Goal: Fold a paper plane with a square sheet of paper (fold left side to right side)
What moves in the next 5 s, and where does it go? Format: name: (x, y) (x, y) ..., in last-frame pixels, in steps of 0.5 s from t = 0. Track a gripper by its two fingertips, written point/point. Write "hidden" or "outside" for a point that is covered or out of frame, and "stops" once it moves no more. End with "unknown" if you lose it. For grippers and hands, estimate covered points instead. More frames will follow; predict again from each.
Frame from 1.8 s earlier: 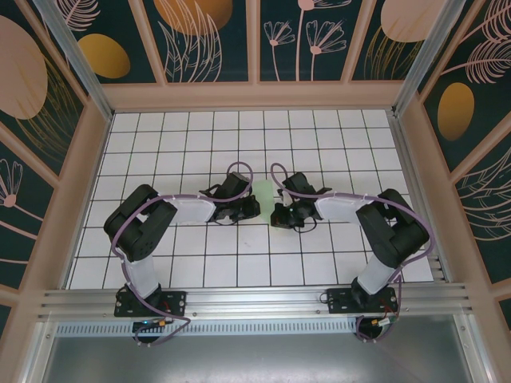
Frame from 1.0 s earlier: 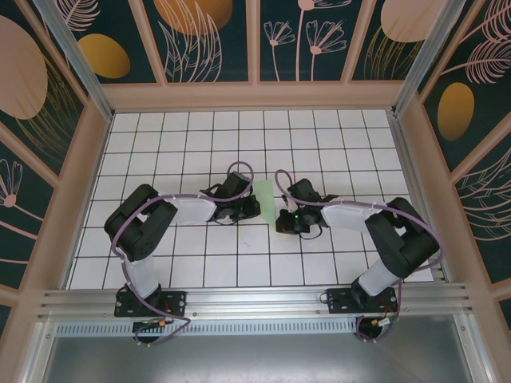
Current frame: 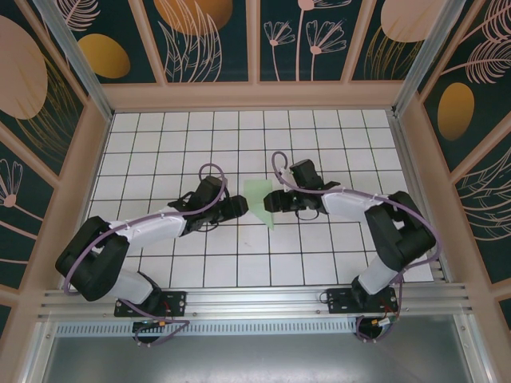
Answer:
robot's left gripper: (230, 211)/(245, 206) (234, 210)/(249, 205) (242, 205)/(255, 200) (250, 204)/(256, 201) (253, 201)/(254, 201) (254, 199)/(256, 199) (255, 197)/(257, 196) (255, 197)/(257, 197) (255, 197)/(257, 197) (254, 197)/(257, 195) (246, 196)/(256, 191)
robot's right gripper: (265, 205)/(275, 204) (270, 202)/(272, 202) (271, 201)/(273, 201) (271, 201)/(273, 201) (276, 197)/(285, 196) (269, 215)/(281, 212) (264, 216)/(276, 212) (264, 216)/(275, 212) (265, 217)/(273, 213) (267, 218)/(270, 217) (266, 218)/(268, 217)

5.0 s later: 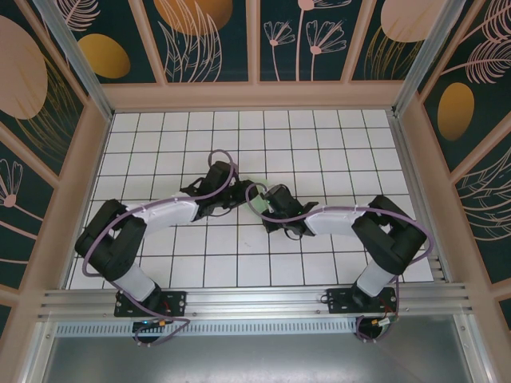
robot's left gripper: (246, 196)/(256, 191) (232, 194)/(241, 188) (248, 201)/(253, 198) (252, 204)/(258, 200) stops
robot's right gripper: (266, 218)/(268, 217) (264, 220)/(266, 219) (263, 220)/(265, 219) (262, 220)/(265, 219) (262, 218)/(268, 216) (261, 218)/(267, 216) (263, 221)/(265, 220) (261, 221)/(265, 220) (269, 197)/(275, 197) (263, 194)/(268, 195) (261, 193)/(265, 194)

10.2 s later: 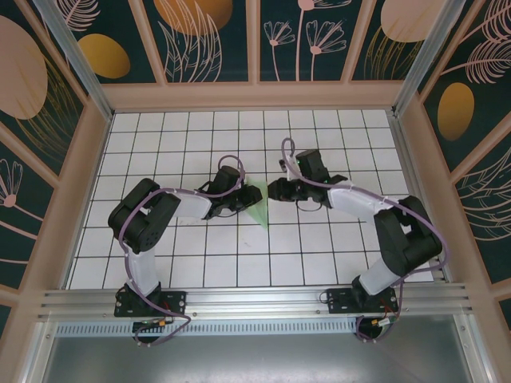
robot's right gripper: (267, 193)/(270, 193) (256, 220)/(259, 220) (257, 220)/(260, 220) (257, 222)/(261, 222) (259, 223)/(262, 223) (260, 225)/(264, 225) (259, 229)/(263, 228) (264, 235)/(268, 235) (260, 219)/(264, 219) stops

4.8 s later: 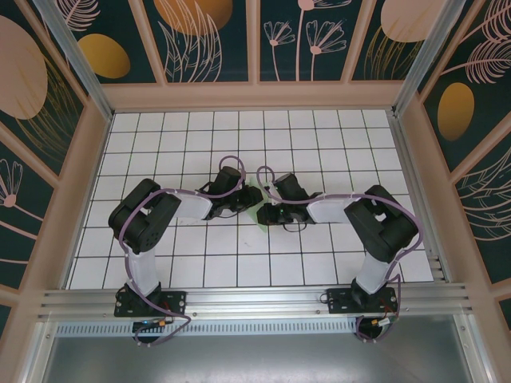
robot's left gripper: (256, 200)/(261, 198) (256, 201)/(261, 198) (256, 201)/(261, 198) (256, 201)/(261, 198) (256, 201)/(261, 198) (256, 201)/(261, 198) (257, 199)/(263, 196) (259, 196)/(266, 193) (251, 180)/(258, 176) (241, 176)/(248, 172) (261, 190)/(267, 187)
robot's right gripper: (258, 219)/(262, 219) (259, 225)/(262, 224) (264, 231)/(268, 230) (258, 224)/(261, 224) (255, 224)/(259, 224) (258, 226)/(261, 225) stops

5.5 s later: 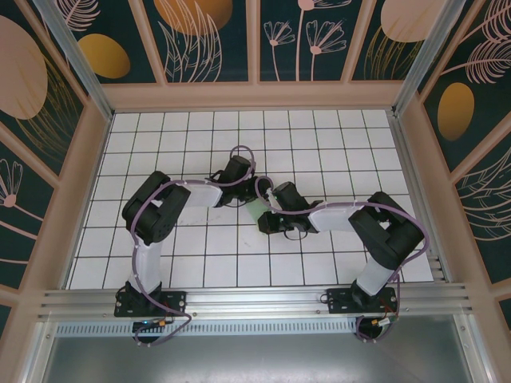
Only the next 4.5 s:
light green folded paper: (259, 203) (258, 203) (259, 203) (267, 203) stops
robot's left gripper: (263, 191)/(270, 188) (258, 187)/(264, 183) (242, 171)/(249, 167) (246, 182)/(253, 180) (267, 198)/(274, 195) stops
robot's right gripper: (260, 227)/(263, 226) (260, 227)/(263, 226) (261, 227)/(263, 226) (271, 227)/(274, 226) (273, 227)/(275, 226) (273, 227)/(275, 226) (275, 213)/(279, 213) (269, 215)/(272, 217) (271, 211)/(275, 213) (275, 215)/(277, 216)

